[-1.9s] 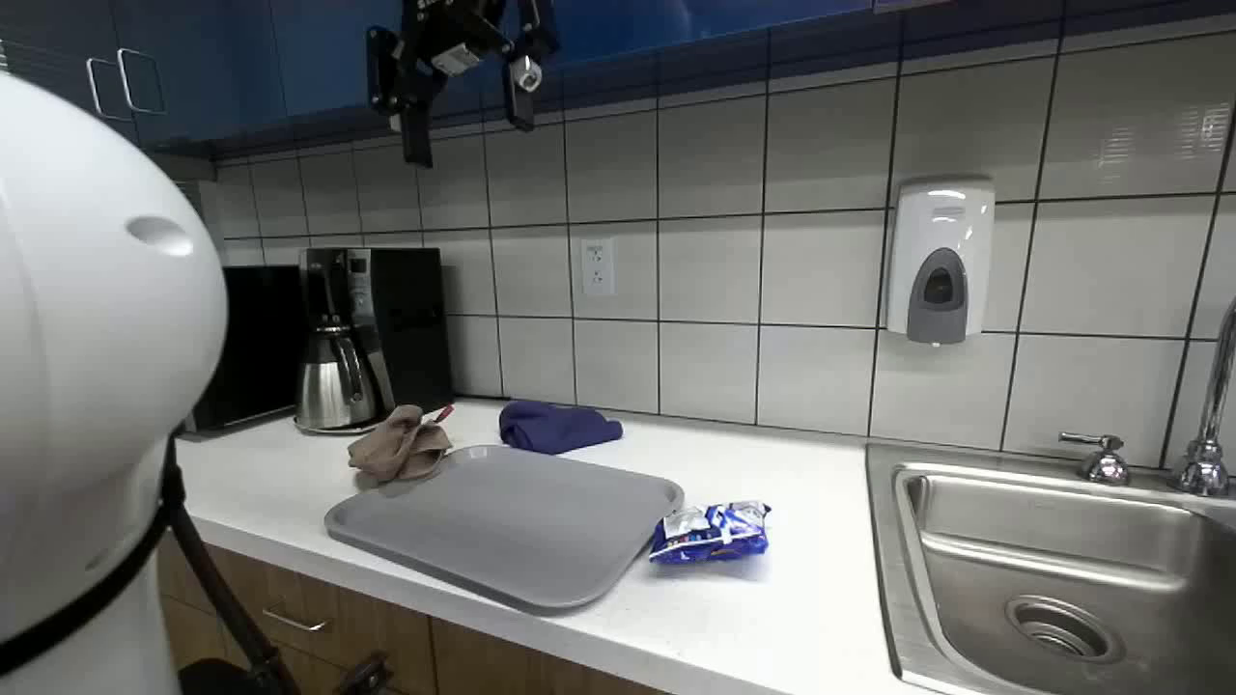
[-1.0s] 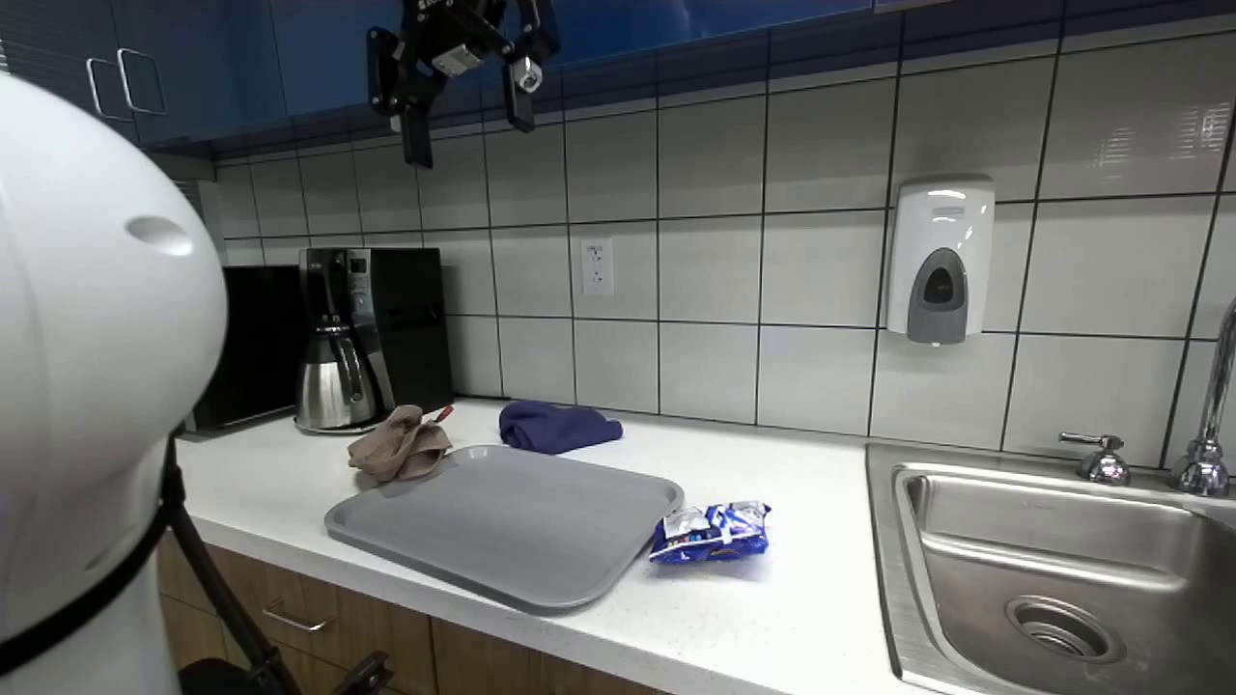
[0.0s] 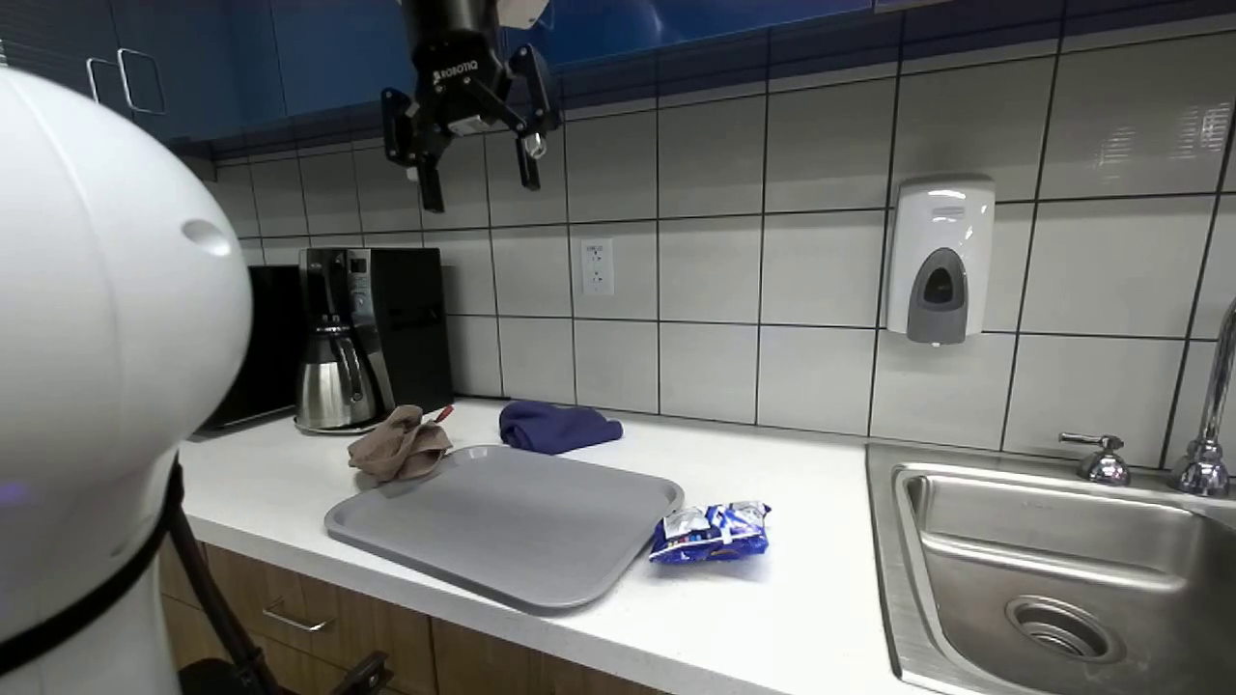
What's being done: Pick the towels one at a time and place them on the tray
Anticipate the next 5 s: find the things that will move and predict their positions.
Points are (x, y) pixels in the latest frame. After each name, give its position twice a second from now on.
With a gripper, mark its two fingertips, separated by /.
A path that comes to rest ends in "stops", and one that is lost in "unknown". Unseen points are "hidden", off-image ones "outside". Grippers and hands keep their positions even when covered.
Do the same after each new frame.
gripper: (534, 189)/(442, 209) (536, 240)/(447, 254) (513, 281)/(428, 294) (488, 320)/(407, 333) (483, 353)/(407, 366) (470, 372)/(401, 385) (452, 378)/(387, 391) (424, 388)/(361, 399) (412, 396)/(352, 409) stops

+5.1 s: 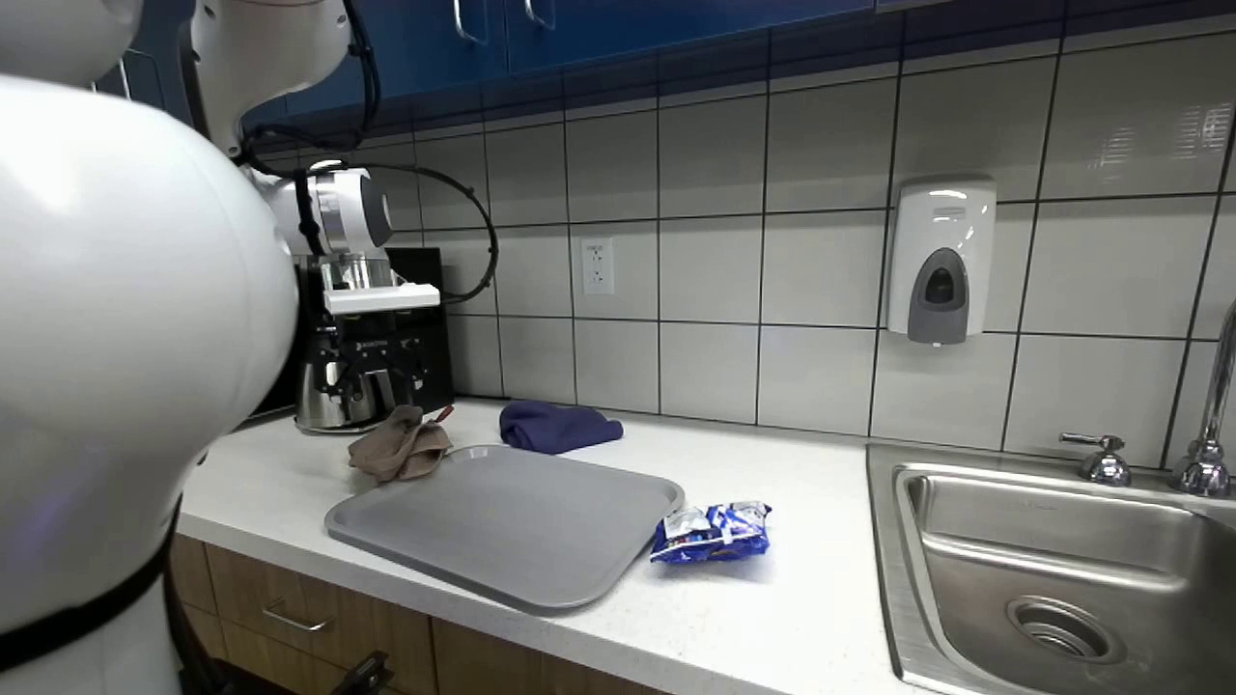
brown towel: (400, 446) (400, 446) (400, 446) (400, 446) (400, 446) (400, 448) (399, 450) (398, 452) (397, 448) (389, 432) (381, 406)
gripper: (412, 405)/(352, 418) (412, 405)/(352, 419) (420, 407)/(361, 420) (421, 411)/(359, 424) (419, 424)/(358, 435) (423, 438)/(365, 449) (420, 447)/(365, 457) (400, 457)/(377, 461) (392, 456)/(385, 457) (384, 438)/(378, 439) (380, 409)/(373, 411)

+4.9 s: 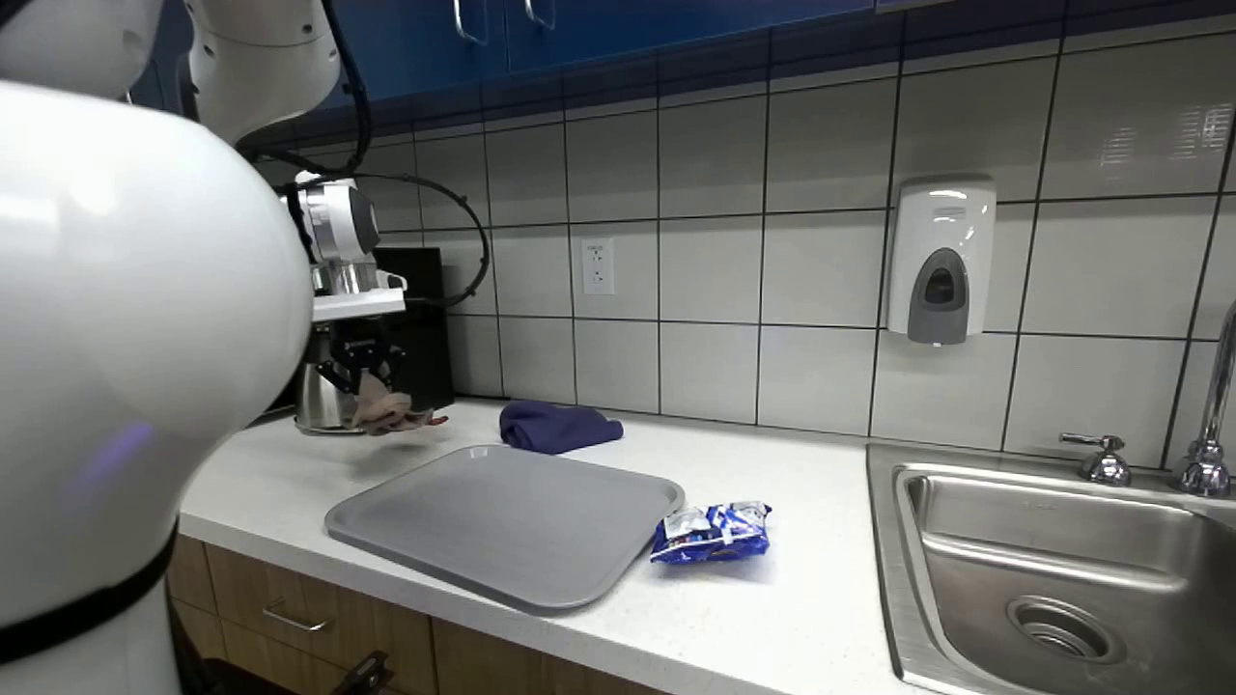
brown towel: (382, 407) (375, 408) (379, 436) (393, 448) (402, 459) (420, 469) (437, 480) (456, 485) stops
gripper: (380, 412)/(374, 414) (370, 413)/(363, 414) (378, 443)/(371, 444) (393, 453)/(386, 454) (398, 464)/(391, 465) (417, 476)/(409, 477) (438, 488)/(432, 488) (458, 492)/(452, 492) (450, 480)/(413, 483) (462, 441)/(404, 449) (501, 424)/(443, 433)

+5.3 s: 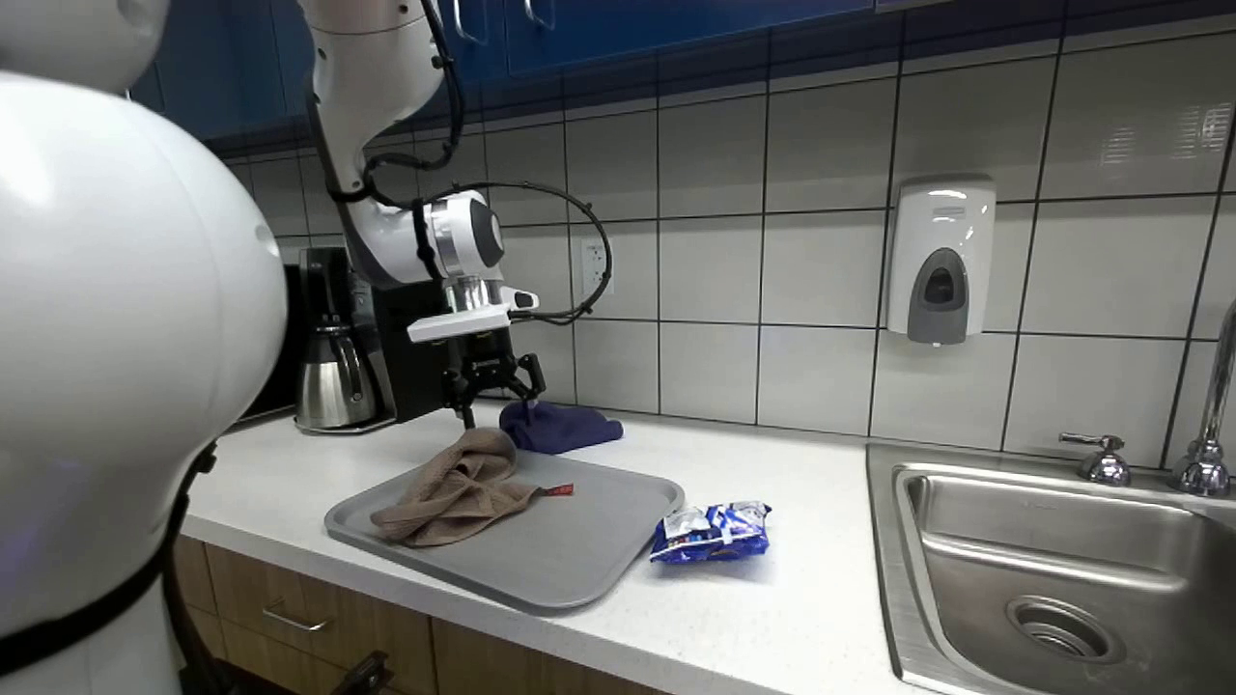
gripper: (529, 424)/(473, 434) (555, 427)/(504, 436) (562, 418)/(514, 425) (563, 417)/(516, 422) (563, 416)/(516, 422) (561, 419)/(514, 424) (560, 422)/(515, 424) (565, 436)/(522, 437) (564, 446)/(522, 447) (559, 447)/(534, 448) (554, 447)/(547, 447)

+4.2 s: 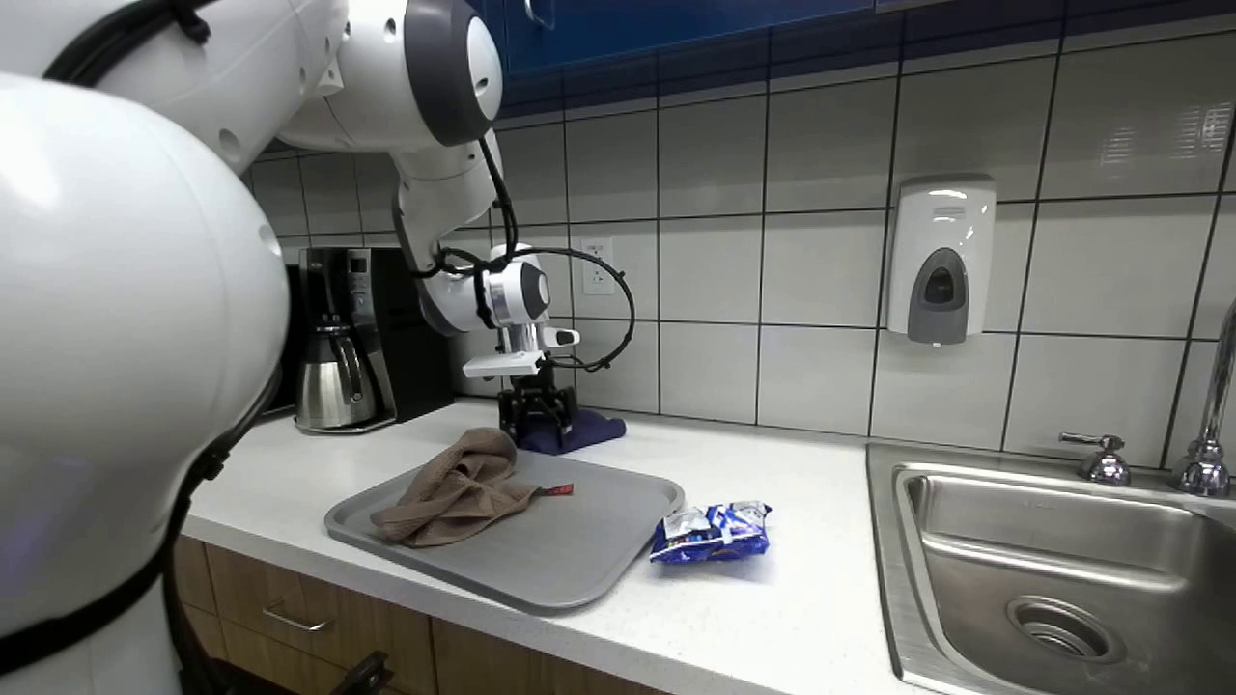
dark blue towel: (560, 430) (566, 428) (572, 425) (577, 421) (574, 415) (562, 405) (558, 404) (560, 410) (560, 421) (558, 436) (555, 452)
gripper: (564, 446)/(525, 447) (556, 447)/(540, 447) (558, 446)/(552, 446) (574, 433)/(568, 433) (564, 415)/(558, 416) (548, 397)/(541, 398) (544, 400)/(537, 401) (544, 403)/(536, 405) (546, 411)/(538, 413) (540, 438)/(531, 438) (530, 450)/(521, 450)

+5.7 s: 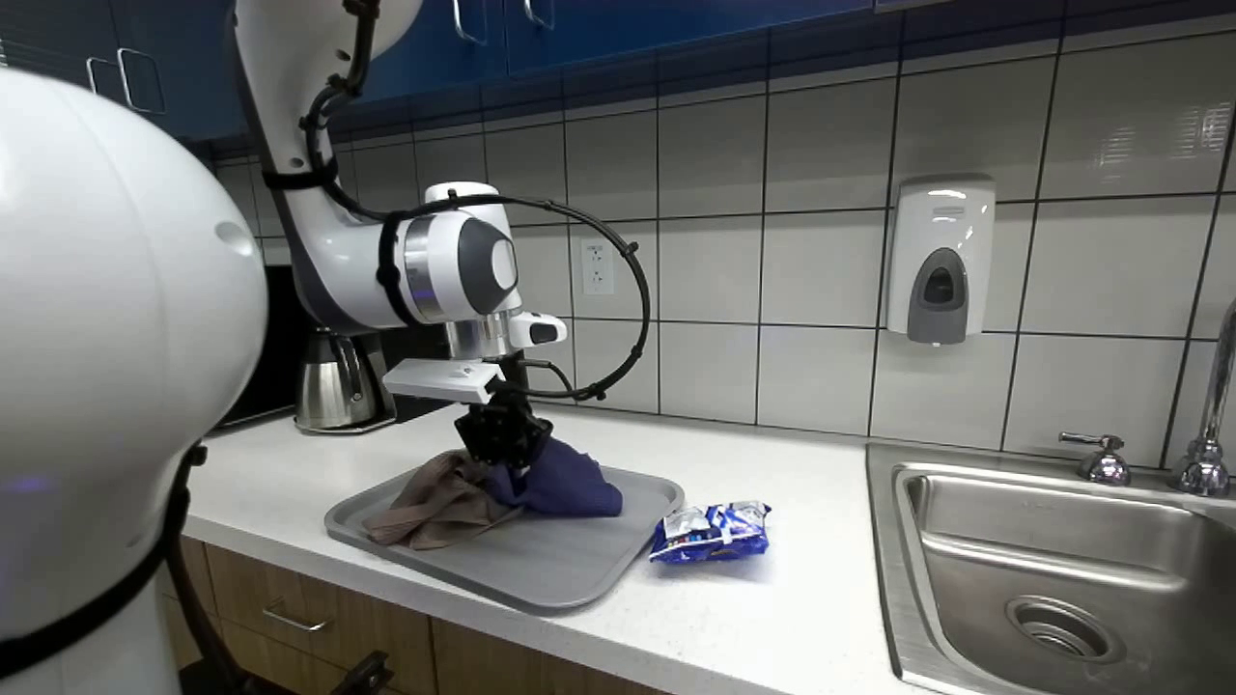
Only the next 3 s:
gripper: (518, 490)/(509, 489) (506, 520)/(497, 519) (510, 530)/(481, 525) (528, 497)/(469, 490) (529, 441)/(470, 438) (517, 389)/(457, 388) (512, 367)/(454, 367)

